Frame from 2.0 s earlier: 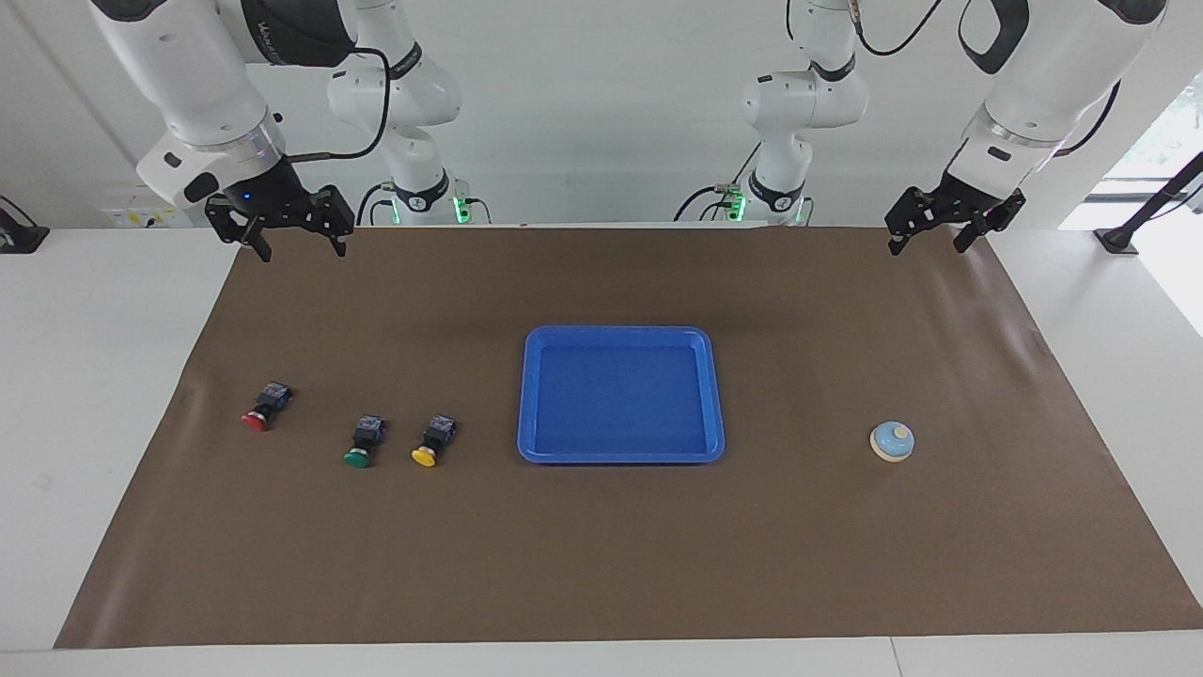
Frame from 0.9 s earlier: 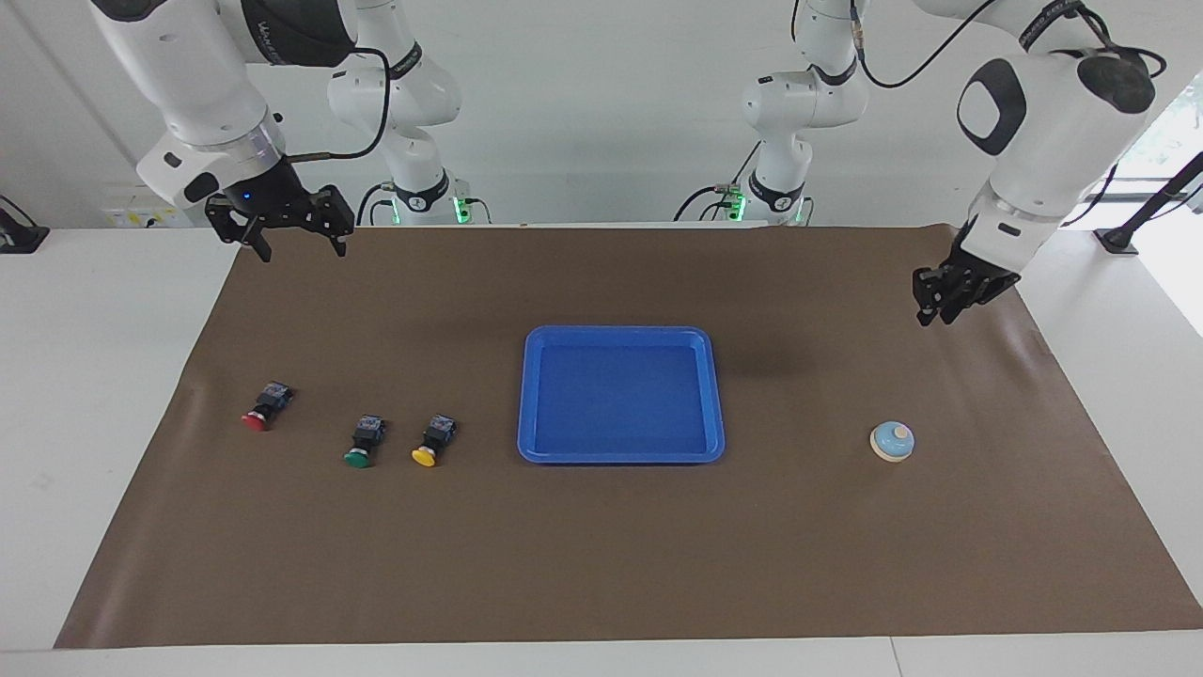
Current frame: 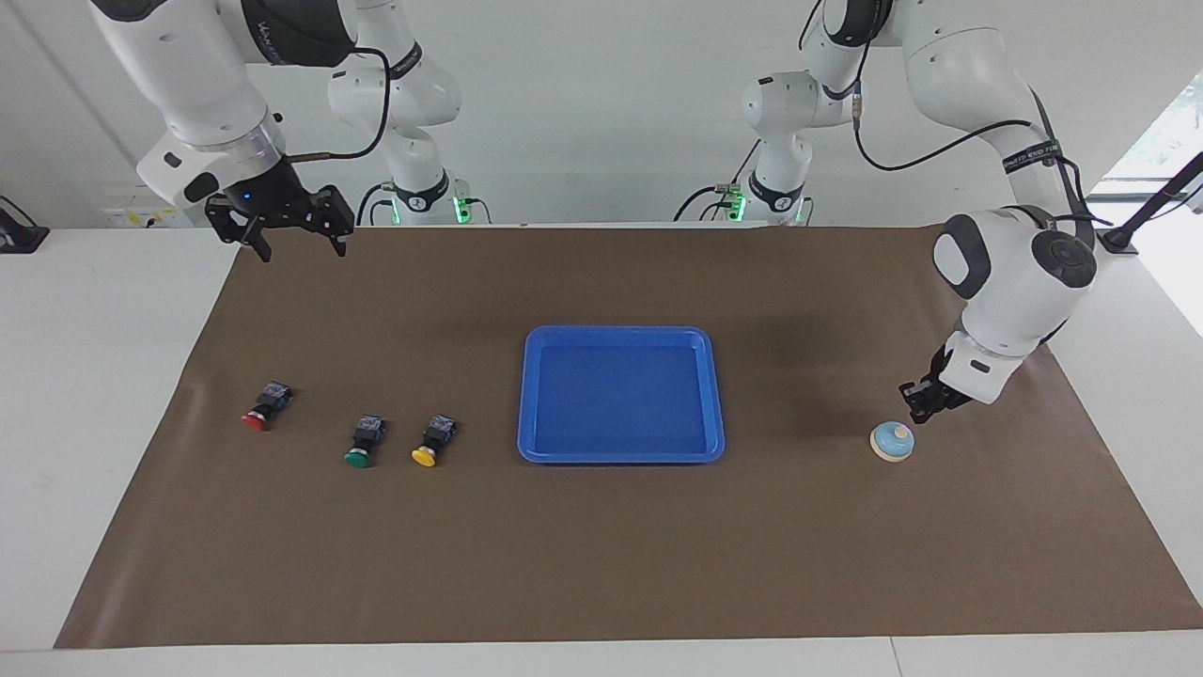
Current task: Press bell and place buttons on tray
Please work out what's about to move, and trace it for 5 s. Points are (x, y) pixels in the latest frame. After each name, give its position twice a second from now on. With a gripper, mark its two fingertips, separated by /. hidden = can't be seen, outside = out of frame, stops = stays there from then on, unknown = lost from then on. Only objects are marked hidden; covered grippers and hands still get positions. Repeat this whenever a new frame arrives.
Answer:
robot's left gripper: (922, 418)/(923, 418) (920, 425)/(921, 425) (911, 436)/(912, 435) (923, 422)/(923, 422) (951, 335)/(982, 331) (933, 257)/(993, 251) (910, 254)/(970, 250) (890, 256)/(951, 253) (886, 257)/(947, 254) (895, 255)/(955, 252) (896, 255)/(956, 252)
robot's right gripper: (269, 255)/(338, 251) (269, 255)/(338, 251) (269, 255)/(338, 251) (269, 255)/(338, 251) (269, 255)/(338, 251) (270, 255)/(339, 250) (279, 267)/(349, 263) (356, 346)/(417, 349) (399, 418)/(454, 423) (408, 439)/(460, 446) (413, 441)/(460, 447)

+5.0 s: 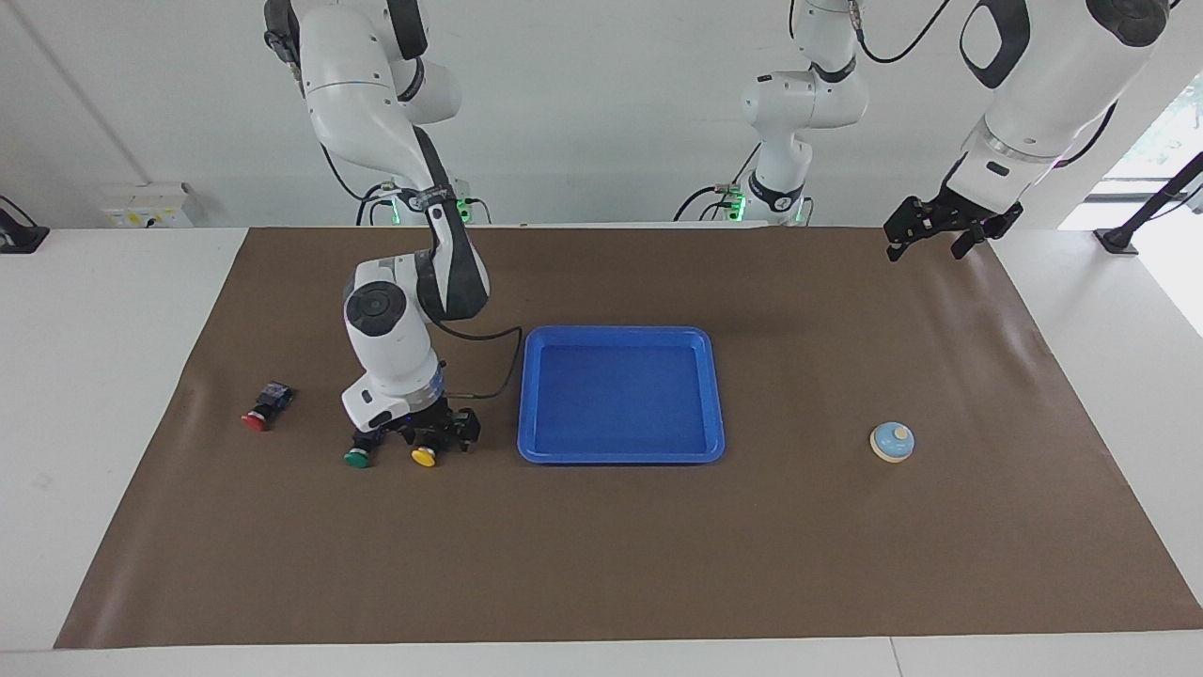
yellow push button: (434, 442) (453, 432) (472, 421) (543, 397) (566, 398) stops
green push button: (365, 442) (365, 442) (365, 442) (365, 442) (365, 442) (365, 442) (365, 442) (365, 442) (367, 442) (372, 441) (398, 433)
robot's right gripper: (414, 441)/(460, 447) (425, 445)/(449, 448) (458, 422)/(485, 423) (544, 397)/(569, 397) (556, 403)/(579, 403) (549, 395)/(592, 398) (457, 399)/(511, 409) (334, 428)/(389, 434) (350, 436)/(400, 439) (362, 437)/(384, 438) (388, 428)/(411, 428)

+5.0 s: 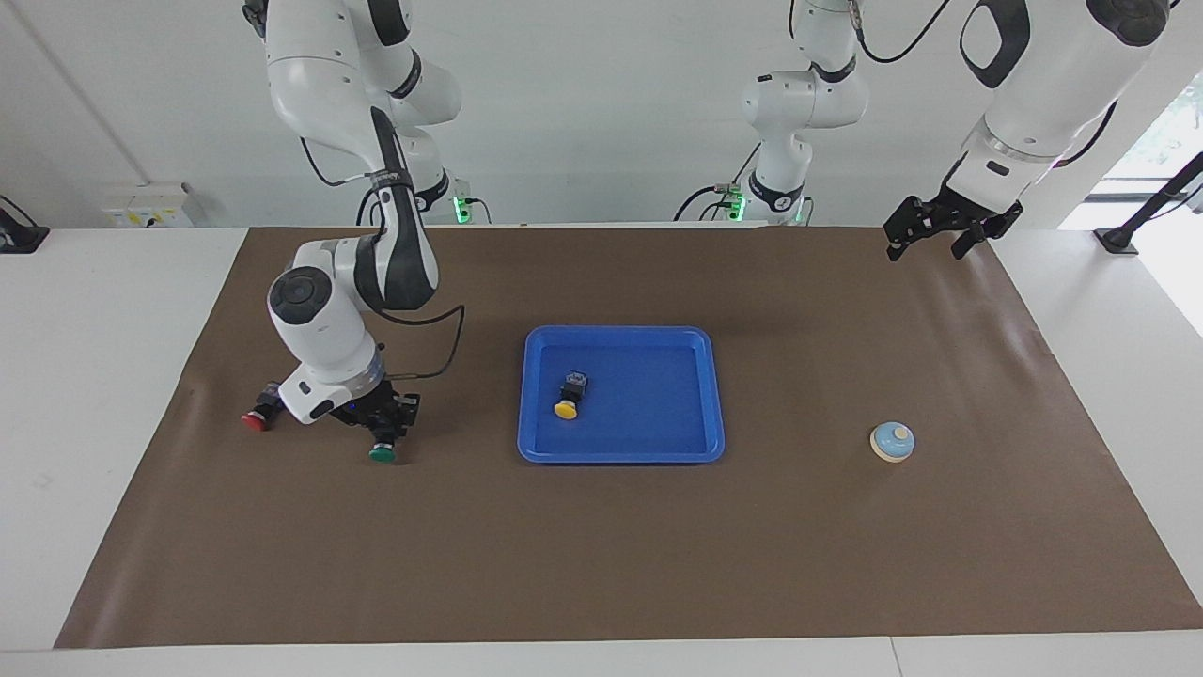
green push button: (385, 436) (524, 399) (606, 384) (615, 382) stops
robot's right gripper: (381, 430)/(404, 430) (511, 394)/(535, 395) (596, 380)/(618, 382) (604, 379)/(625, 382) (599, 368)/(639, 376) (512, 375)/(564, 390) (334, 393)/(391, 406) (220, 399)/(274, 413) (233, 400)/(281, 414) (253, 401)/(280, 408) (261, 402)/(283, 408)

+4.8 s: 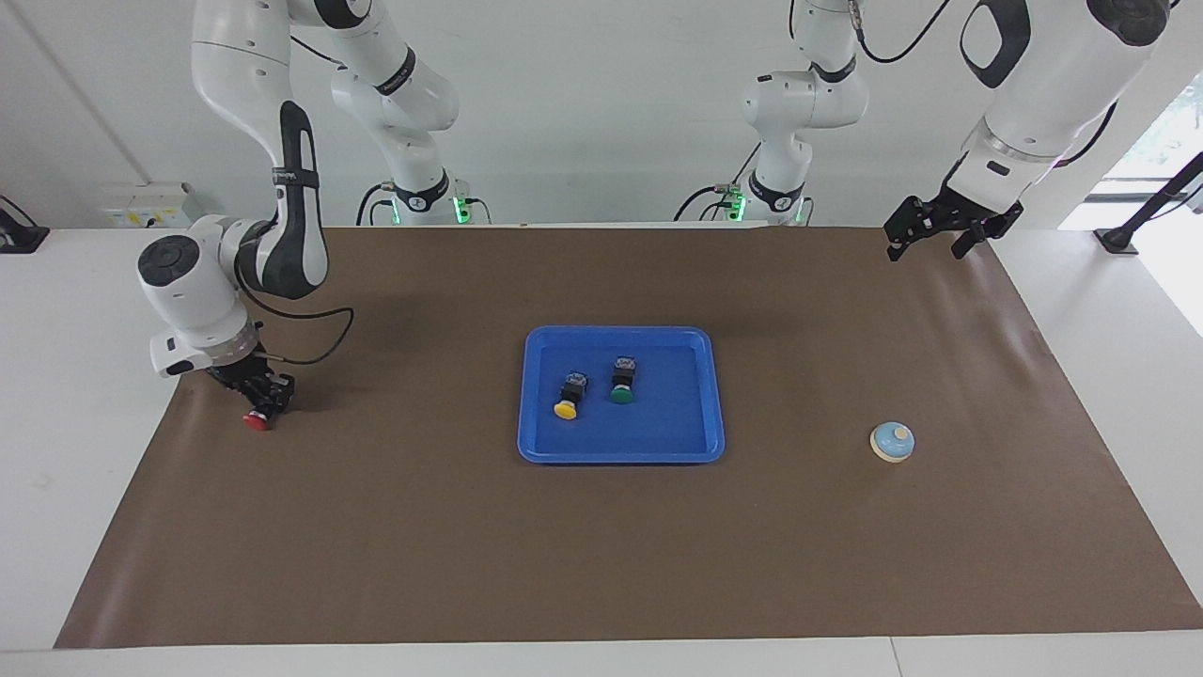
red push button: (269, 404) (273, 406) (433, 391) (554, 376) (660, 363) (667, 368) stops
robot's right gripper: (258, 401)/(280, 407) (283, 402)/(306, 408) (418, 386)/(442, 393) (583, 348)/(607, 355) (654, 359)/(677, 365) (657, 367)/(679, 371) (646, 360)/(687, 368) (576, 358)/(627, 375) (404, 349)/(466, 354) (273, 319)/(342, 314) (246, 245)/(317, 242)

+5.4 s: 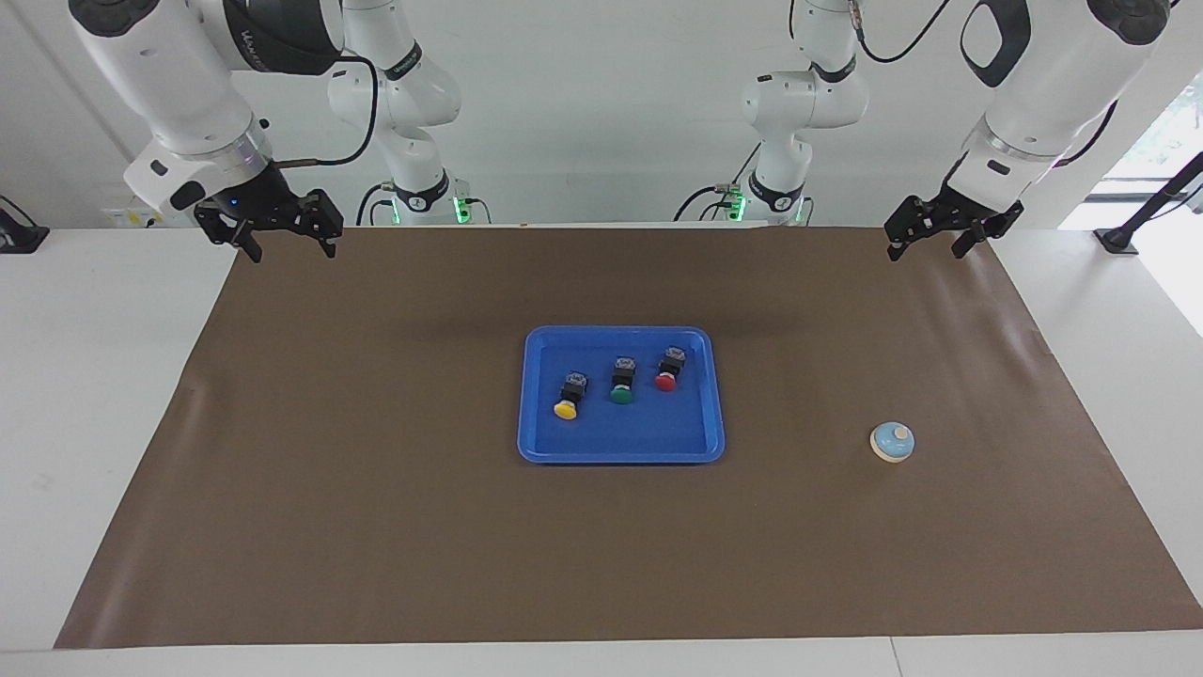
robot's left gripper: (897, 255)/(957, 251) (897, 255)/(957, 251) (897, 255)/(957, 251) (902, 254)/(962, 250) (902, 255)/(960, 251) (911, 329)/(918, 329) (906, 414)/(907, 414) (911, 428)/(912, 428) (915, 434)/(916, 434) (917, 441)/(918, 441) (938, 407)/(939, 407)

